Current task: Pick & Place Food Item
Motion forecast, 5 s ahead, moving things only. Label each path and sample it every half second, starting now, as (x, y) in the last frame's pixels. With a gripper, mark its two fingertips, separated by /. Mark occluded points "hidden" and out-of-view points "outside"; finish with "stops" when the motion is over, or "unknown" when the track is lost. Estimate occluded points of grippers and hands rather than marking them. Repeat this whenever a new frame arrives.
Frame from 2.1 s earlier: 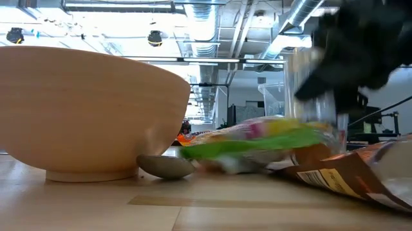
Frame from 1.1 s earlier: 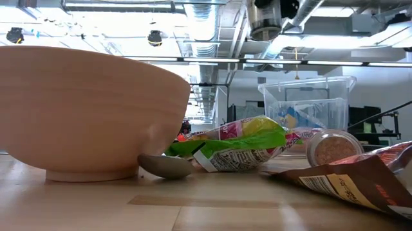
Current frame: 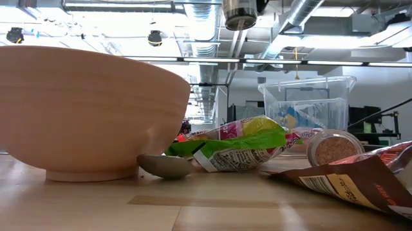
clear spice jar with label: (239, 1) (238, 1) (232, 9) (198, 18) (178, 23) hidden hidden hidden hidden hidden hidden
robot's left gripper: outside outside outside (213, 3)/outside (162, 26)/(173, 17) (122, 50)/(137, 47) (104, 77)/(121, 77) (103, 93)/(121, 93) (115, 101)/(132, 101) (118, 105)/(135, 104) (116, 105)/(135, 104)
robot's right gripper: outside/(230, 11) outside/(228, 12) outside/(228, 19) (261, 24)/(254, 44) (267, 27)/(263, 49) (273, 32)/(270, 52) (277, 16)/(276, 38) (276, 9)/(277, 33) stops

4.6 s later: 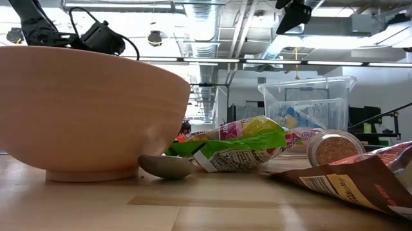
robot's left gripper: (118, 105)/(135, 104) (117, 105)/(136, 104) (124, 96)/(142, 93) (125, 72)/(141, 66) (138, 45)/(148, 31) (149, 19)/outside outside outside outside outside outside
robot's right gripper: (277, 9)/(277, 34) (276, 9)/(277, 33) (276, 9)/(277, 33) (275, 10)/(276, 34) (273, 16)/(276, 36) (274, 19)/(276, 37) (278, 21)/(278, 39) (283, 23)/(281, 40) (315, 17)/(308, 40) outside/(350, 19) outside

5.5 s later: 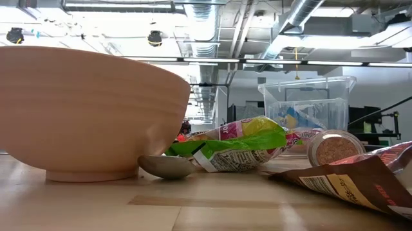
pink ramen packet: hidden hidden hidden hidden hidden hidden (296, 51) (299, 76) (303, 98) (307, 110) (309, 118)
robot's right gripper: outside outside outside outside outside (315, 18)/(315, 18) (293, 42)/(293, 42) (298, 68)/(298, 68) (301, 96)/(301, 96) (303, 105)/(304, 106) (301, 93)/(303, 97)

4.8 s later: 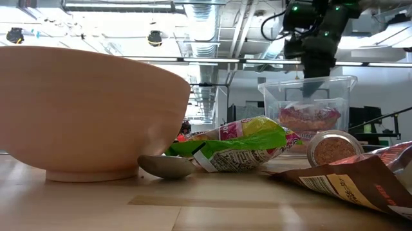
robot's right gripper: (302, 95)/(303, 98) (305, 113)/(305, 113) (295, 96)/(295, 96) (303, 118)/(303, 118) (300, 109)/(304, 111) (299, 126)/(308, 128) (302, 111)/(302, 112) (309, 95)/(309, 95) (308, 94)/(308, 94) (311, 107)/(311, 107) (320, 113)/(317, 112)

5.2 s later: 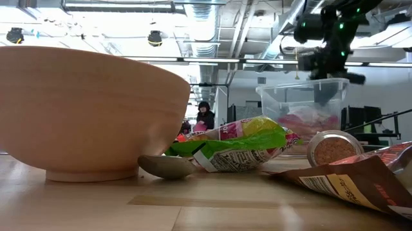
robot's right gripper: (318, 105)/(314, 102) (302, 62)/(302, 65) (322, 29)/(323, 37) outside/(355, 8) outside outside outside outside outside outside outside

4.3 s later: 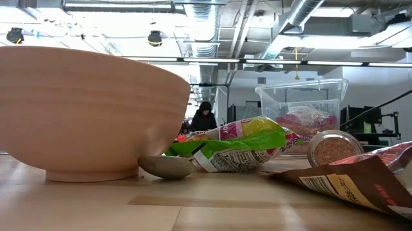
robot's left gripper: outside outside outside outside outside outside outside outside outside outside (111, 11)/(111, 10)

